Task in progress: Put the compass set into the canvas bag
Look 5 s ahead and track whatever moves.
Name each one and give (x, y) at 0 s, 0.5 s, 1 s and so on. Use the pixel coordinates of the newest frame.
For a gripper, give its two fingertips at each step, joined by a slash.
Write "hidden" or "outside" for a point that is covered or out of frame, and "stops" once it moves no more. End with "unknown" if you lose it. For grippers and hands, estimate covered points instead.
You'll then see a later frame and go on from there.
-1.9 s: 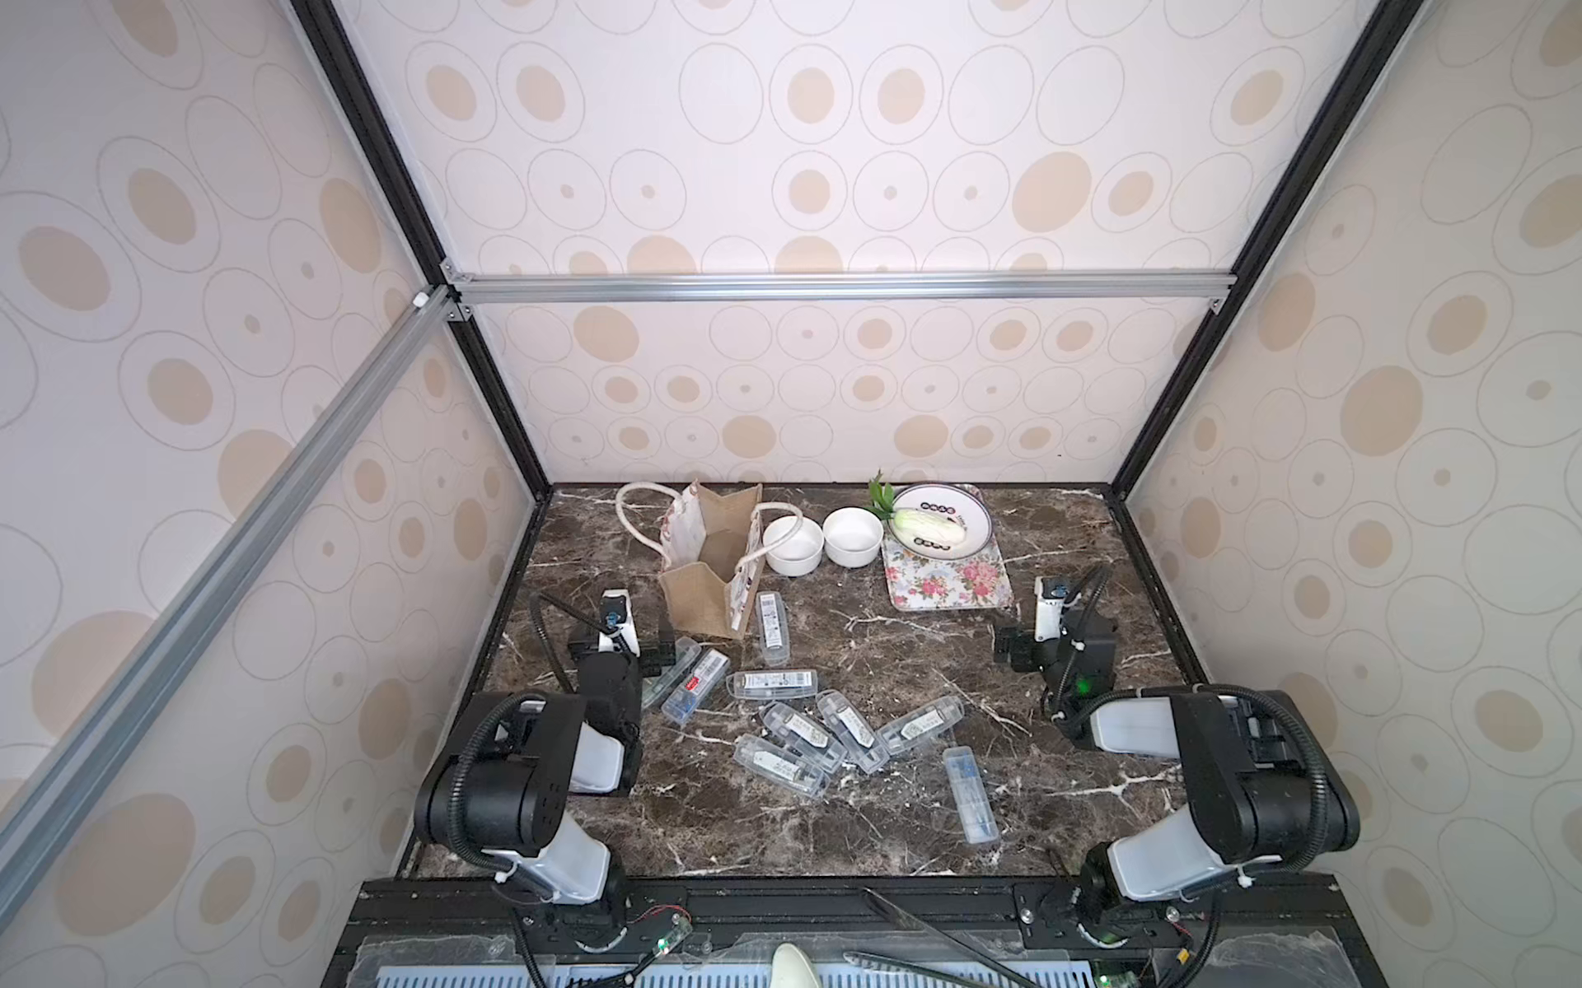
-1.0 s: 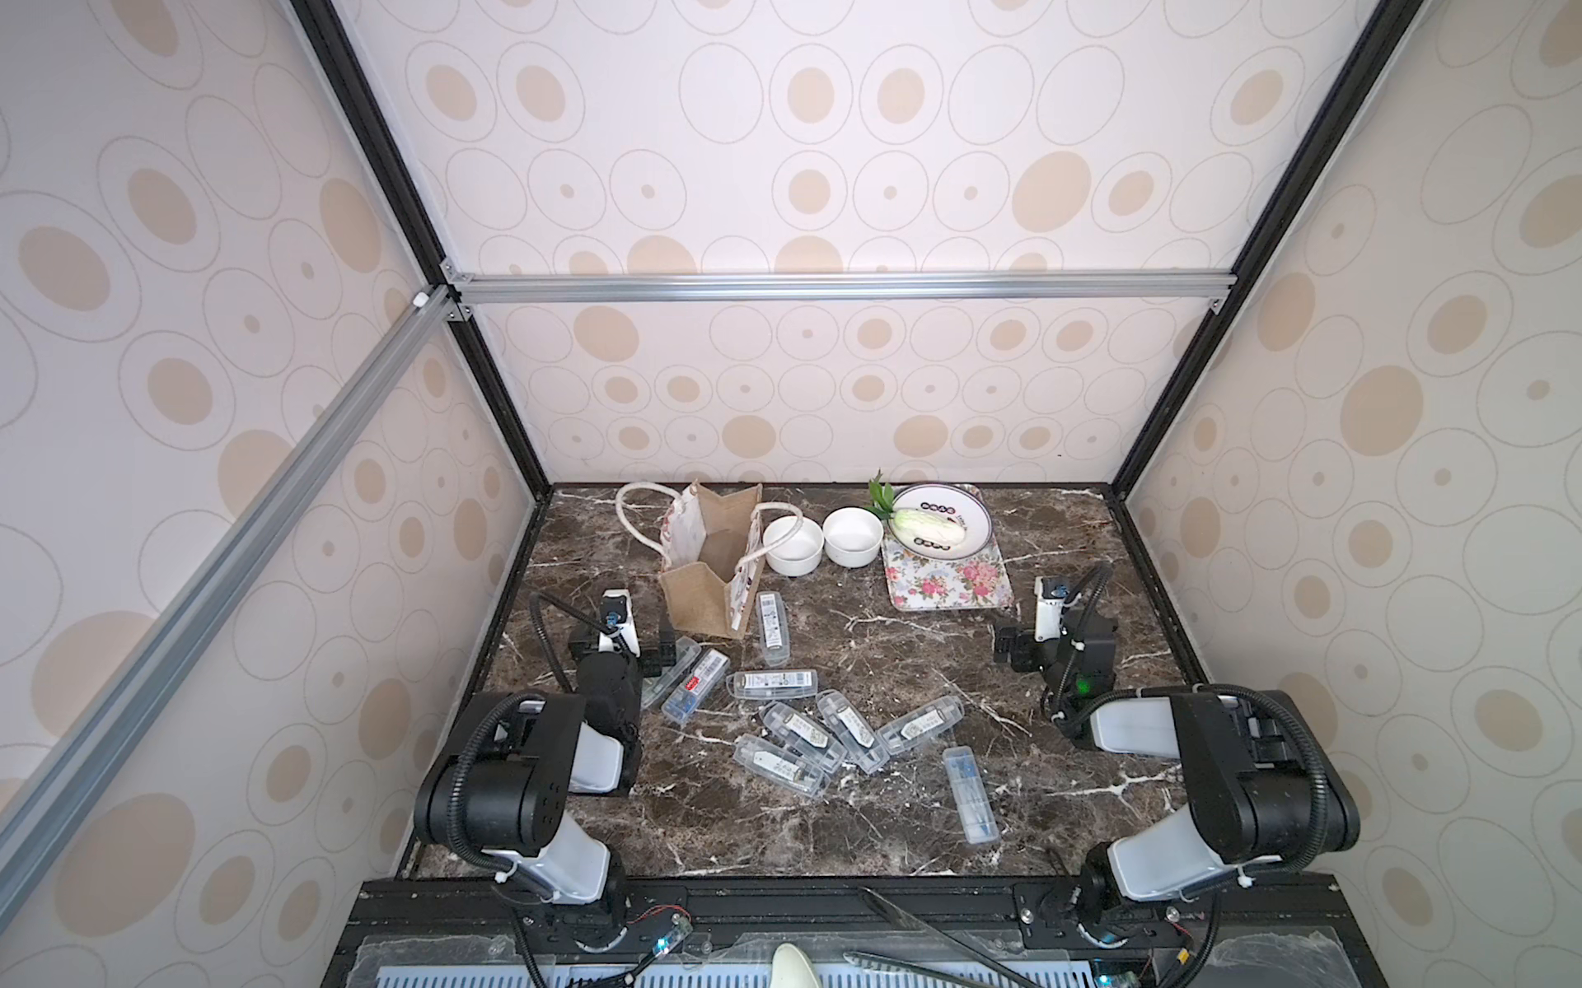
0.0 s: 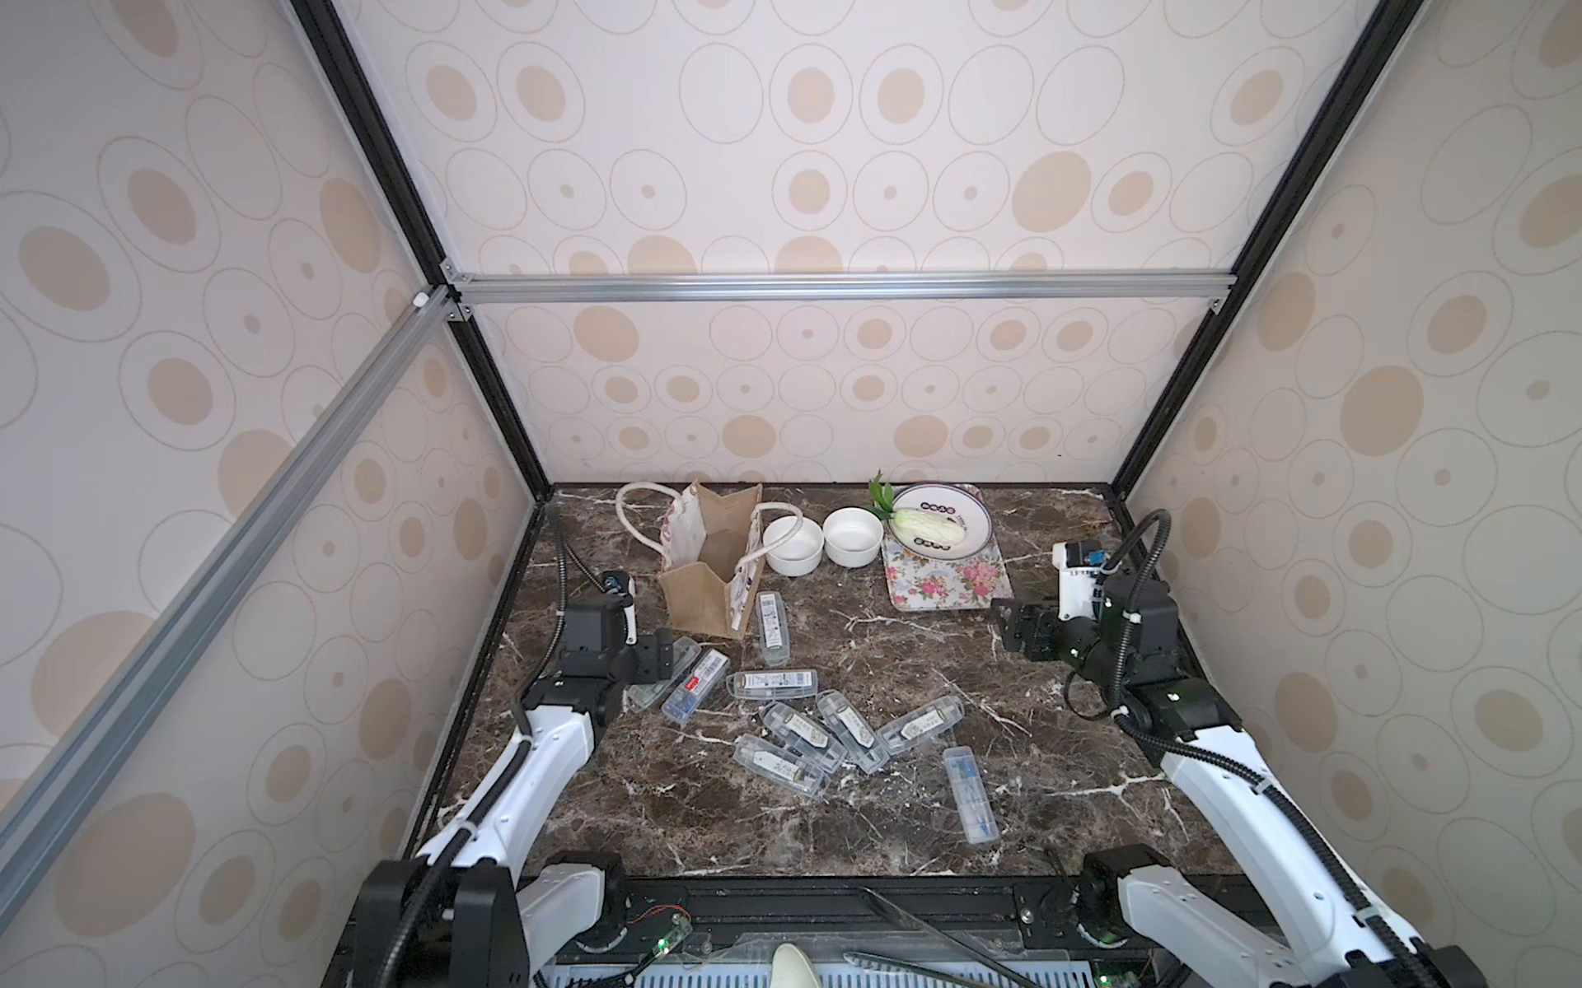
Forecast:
grey clear compass case: (663, 672) (663, 672) (661, 676) (657, 680) (650, 679) (650, 679) (643, 653) (650, 552) (686, 503) (716, 517) (702, 556)
robot's left gripper: (611, 643)/(668, 639) (629, 658)/(679, 655) (642, 663)/(688, 661) (638, 684)/(684, 677) (644, 686)/(675, 680) (643, 690)/(674, 683) (639, 686)/(665, 680) (621, 577)/(650, 571) (688, 494)/(714, 495) (702, 532)/(725, 534) (689, 566)/(714, 568)
robot's right gripper: (994, 599)/(1044, 597) (972, 625)/(1017, 622) (969, 627)/(1014, 626) (969, 630)/(1014, 629) (970, 630)/(1016, 629) (971, 630)/(1017, 629) (972, 629)/(1018, 628) (968, 605)/(1014, 604) (959, 613)/(1004, 612) (954, 619)/(999, 620) (944, 621)/(988, 621)

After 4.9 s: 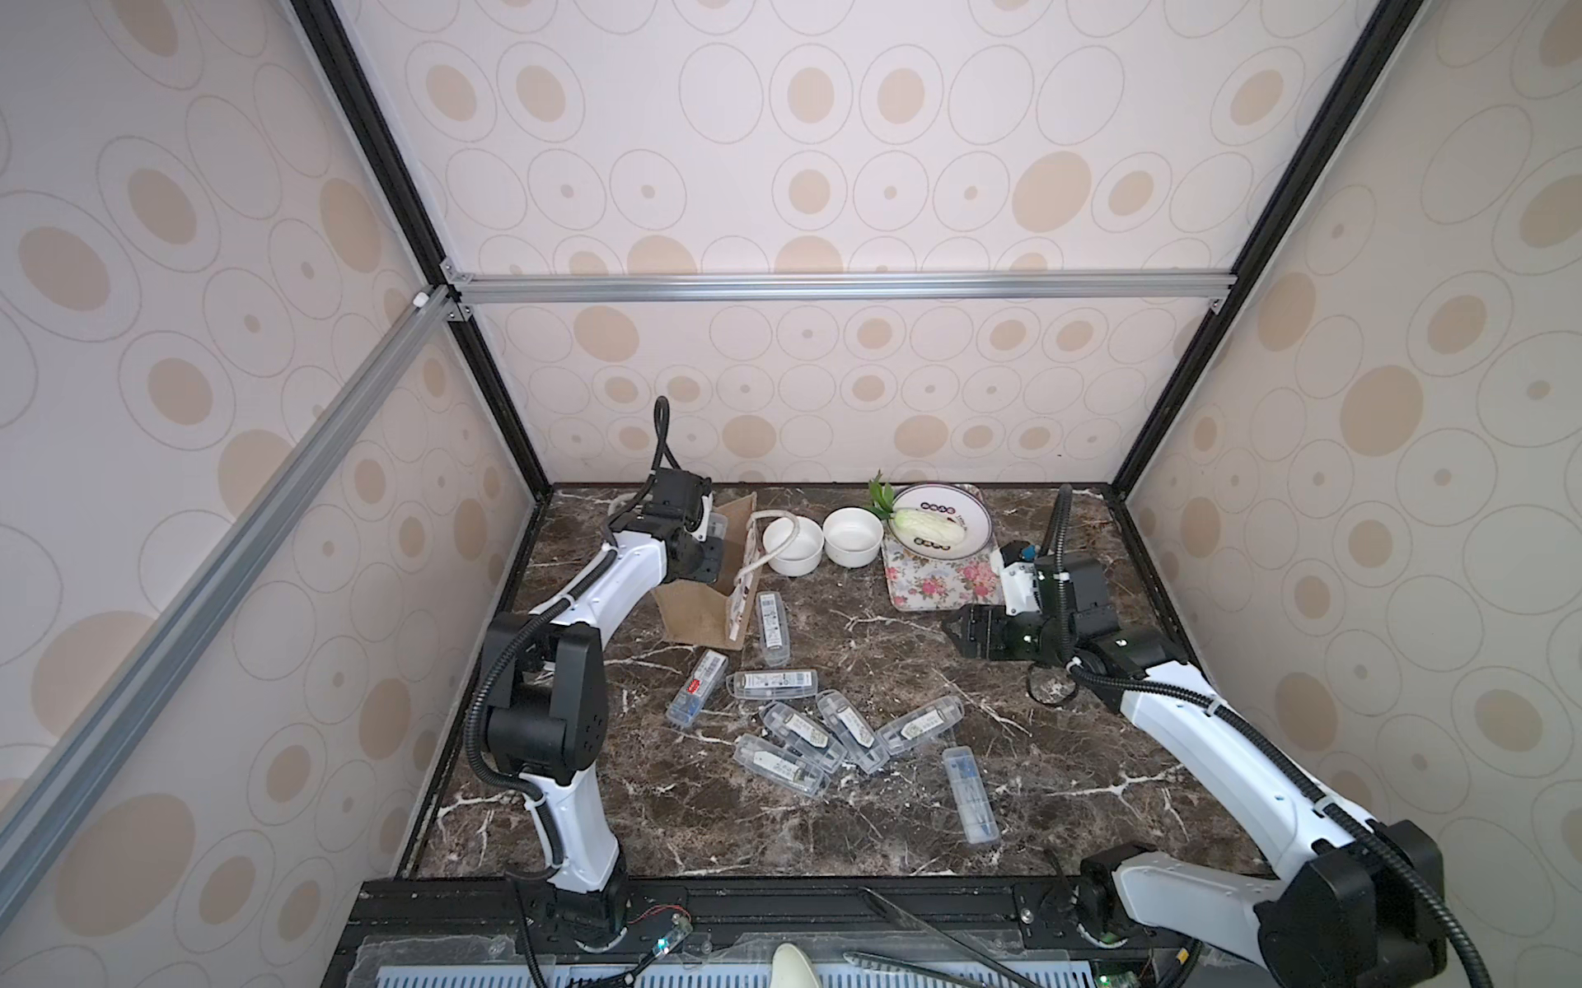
robot's left gripper: (692, 562)/(716, 564) (678, 571)/(703, 572) (691, 574)/(715, 576) (689, 568)/(715, 570) (688, 568)/(717, 570) (661, 521)/(703, 523) (657, 663)/(700, 663) (670, 679)/(716, 675) (674, 689)/(719, 686) (680, 698)/(719, 696) (689, 703)/(715, 701)

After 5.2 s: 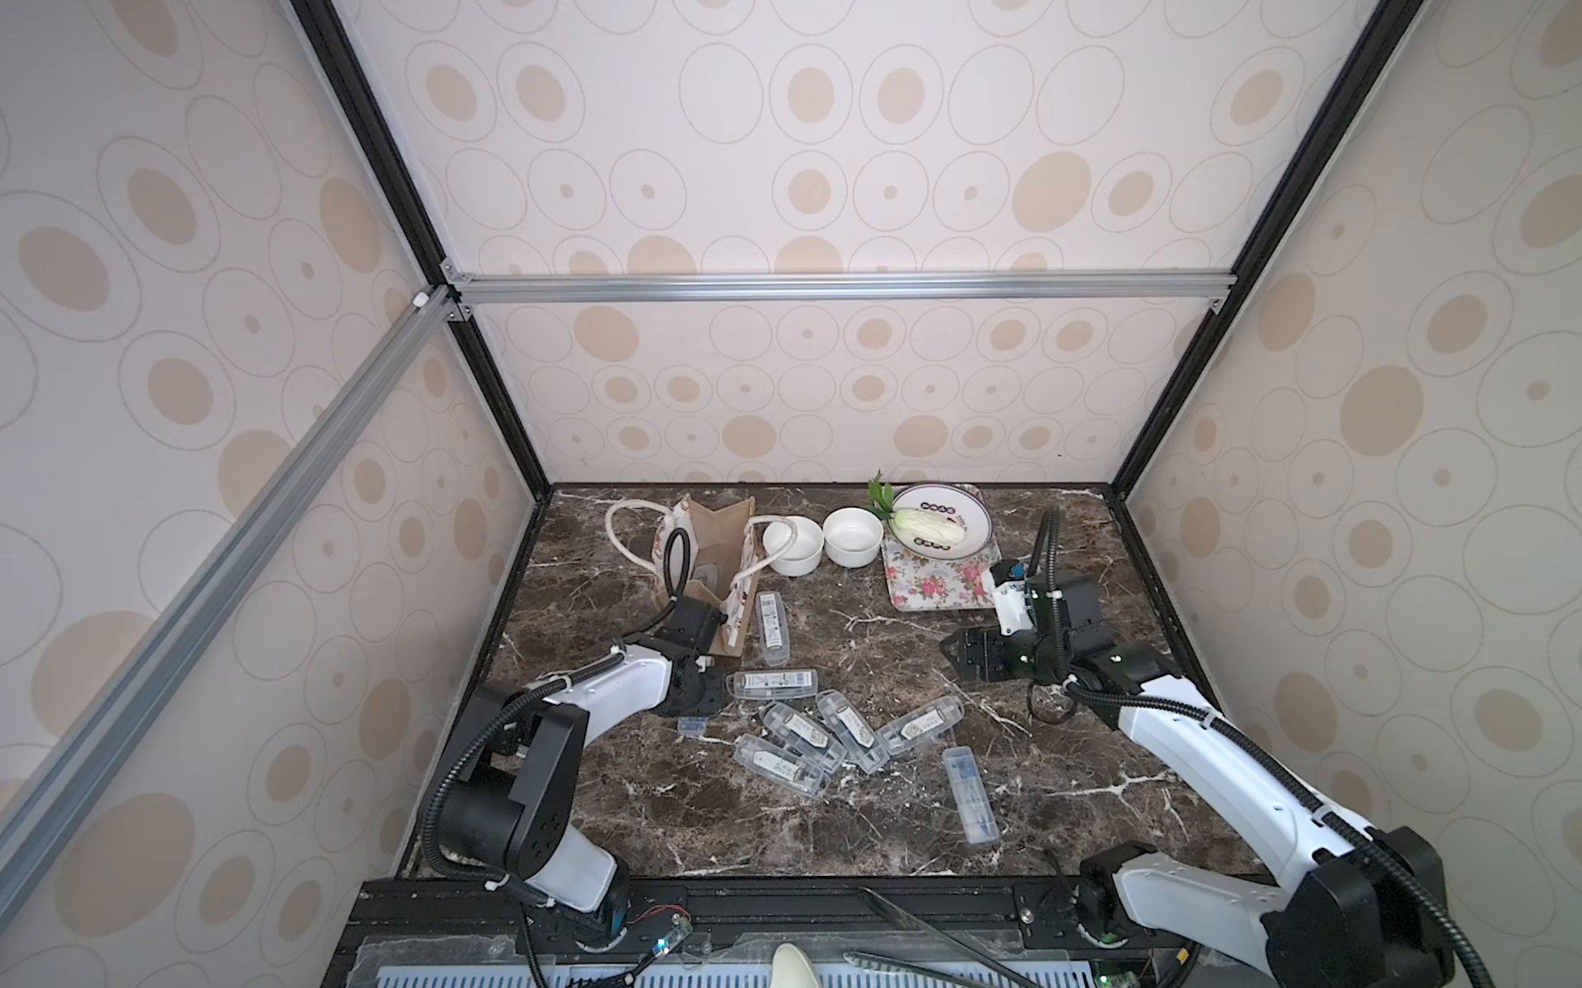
blue and red compass case: (700, 699) (704, 709) (702, 595) (727, 526) (718, 544) (715, 571) hidden hidden hidden hidden hidden
robot's left gripper: (689, 705)/(713, 703) (694, 716)/(719, 713) (690, 606)/(717, 603) (715, 522)/(740, 527) (702, 542)/(724, 550) (706, 581)/(727, 588) (709, 588)/(730, 594) (673, 591)/(695, 593) (659, 567)/(698, 568) (723, 514)/(770, 521) (820, 623)/(861, 631)

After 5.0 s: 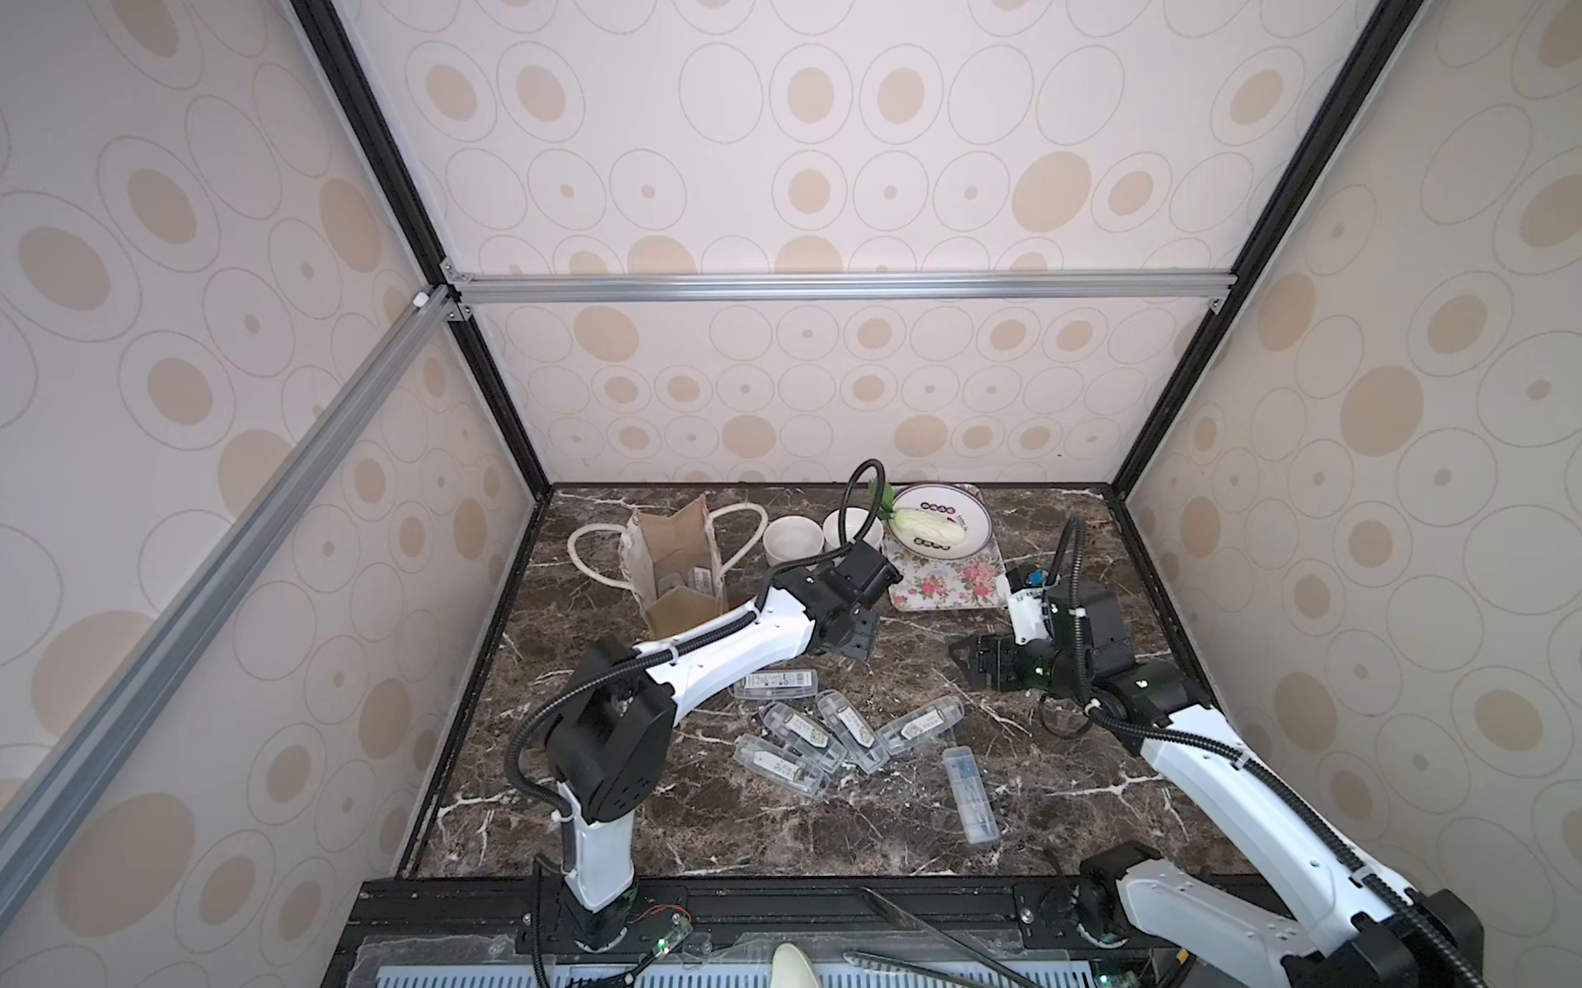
clear compass case with white label: (771, 627) (771, 627) (771, 627) (772, 627) (779, 628) (812, 605) (803, 531) (706, 503) (678, 549) (675, 558) (675, 571)
robot's left gripper: (818, 627)/(858, 635) (776, 626)/(816, 627) (756, 635)/(794, 635) (760, 629)/(795, 628) (770, 627)/(795, 627) (805, 631)/(829, 633) (829, 506)/(858, 509) (677, 506)/(706, 506) (665, 542)/(692, 545) (664, 549)/(689, 554) (673, 579)/(698, 582)

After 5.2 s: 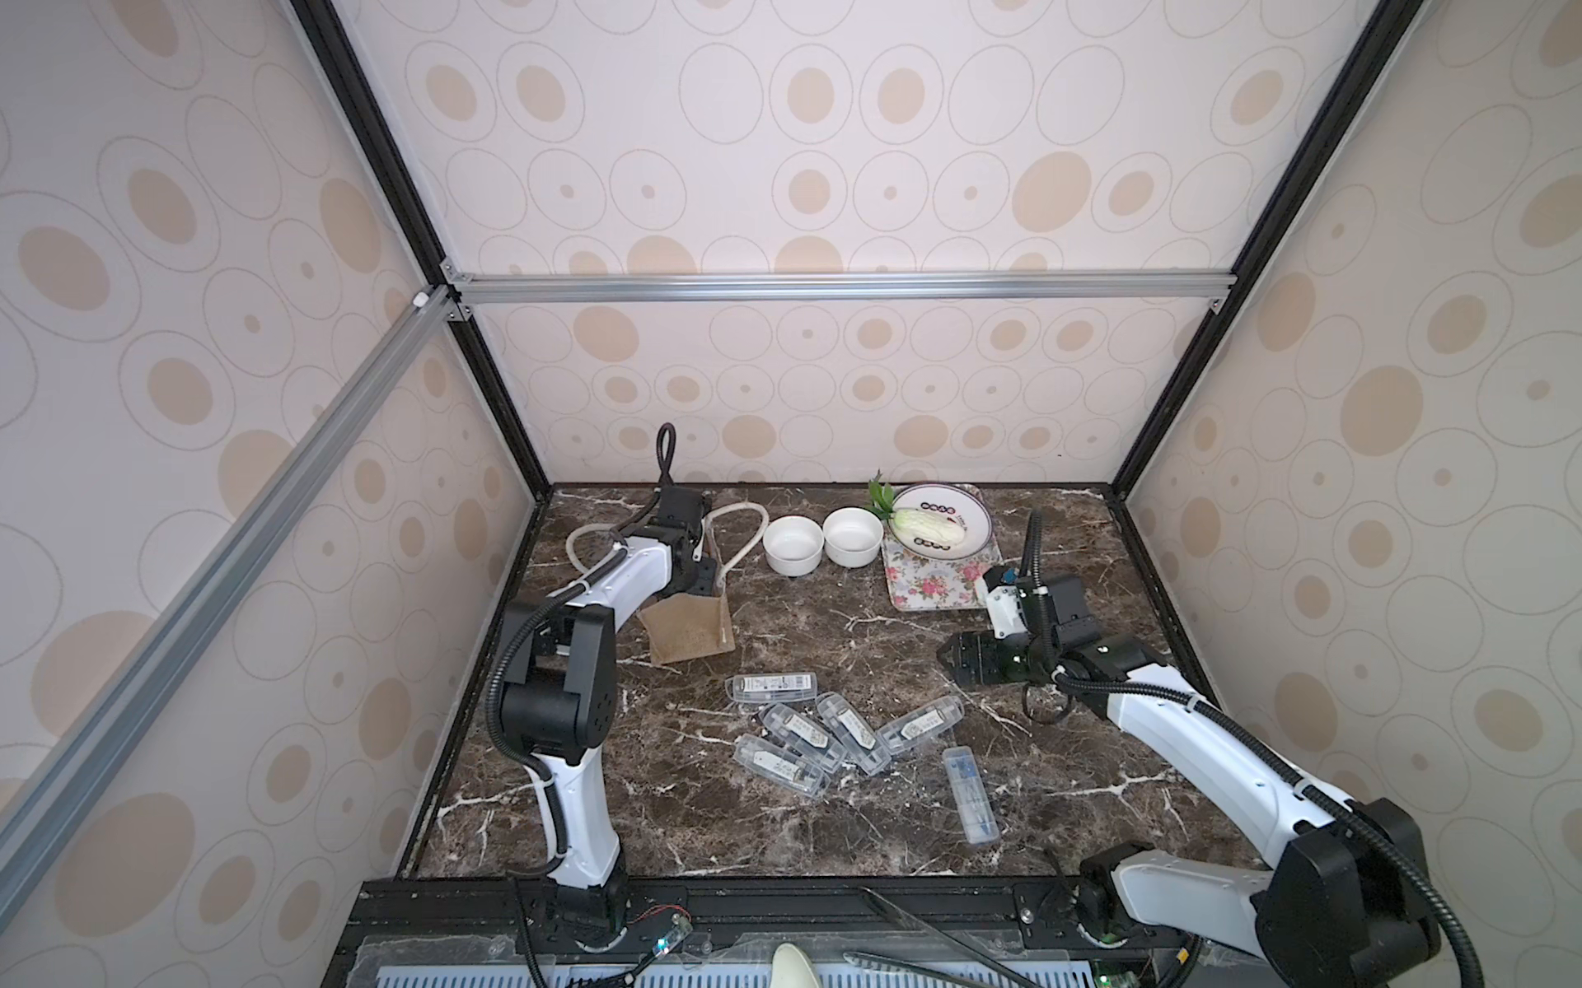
clear compass case with white label: (776, 687) (776, 687) (776, 687) (776, 687) (776, 687) (774, 687) (764, 689) (769, 688) (788, 675) (806, 657) (806, 659)
robot's left gripper: (677, 585)/(701, 588) (670, 579)/(709, 582) (703, 520)/(750, 536) (817, 608)/(849, 643) (767, 647)/(798, 677) (766, 658)/(797, 686) (766, 669)/(798, 697) (775, 671)/(802, 693) (808, 648)/(829, 662) (795, 650)/(829, 670) (790, 656)/(816, 672)

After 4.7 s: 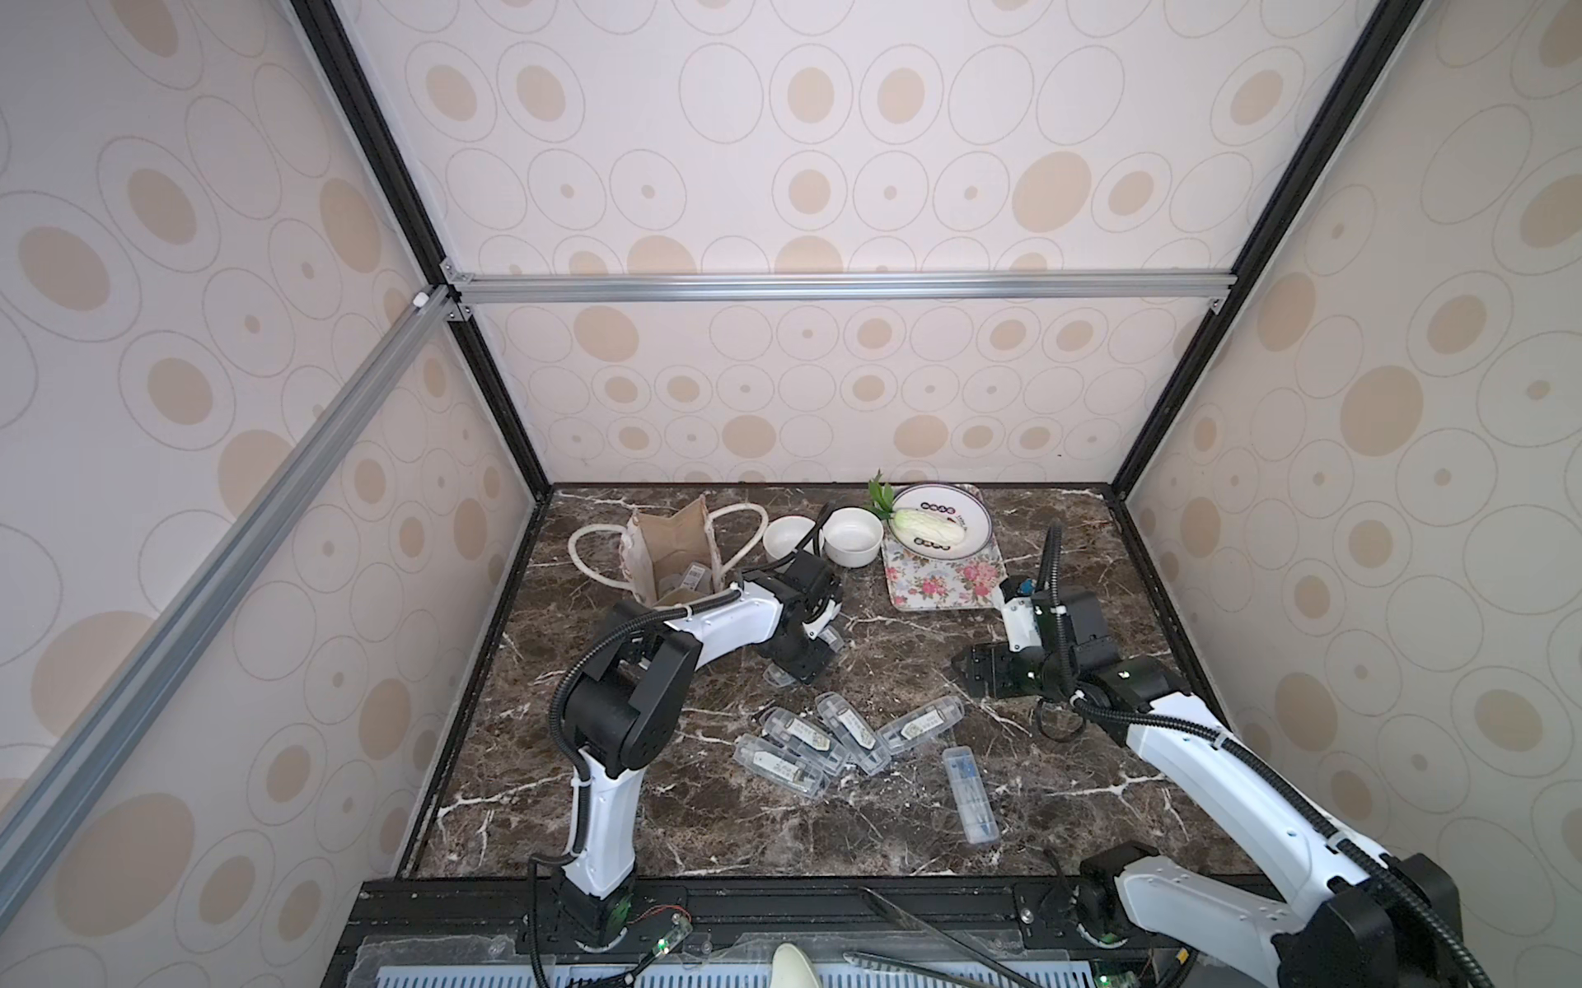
clear compass case with white label: (806, 657) (806, 659) (835, 578) (744, 490) (695, 534) (682, 533) (678, 546) (677, 565) (677, 578) (677, 584) hidden
robot's left gripper: (787, 656)/(819, 676) (793, 657)/(814, 670) (826, 602)/(847, 616) (709, 485)/(738, 488) (674, 556)/(700, 556) (673, 544)/(698, 545) (671, 542)/(696, 543) (674, 575)/(698, 577) (678, 595)/(702, 595) (667, 581)/(707, 581) (705, 544)/(751, 551)

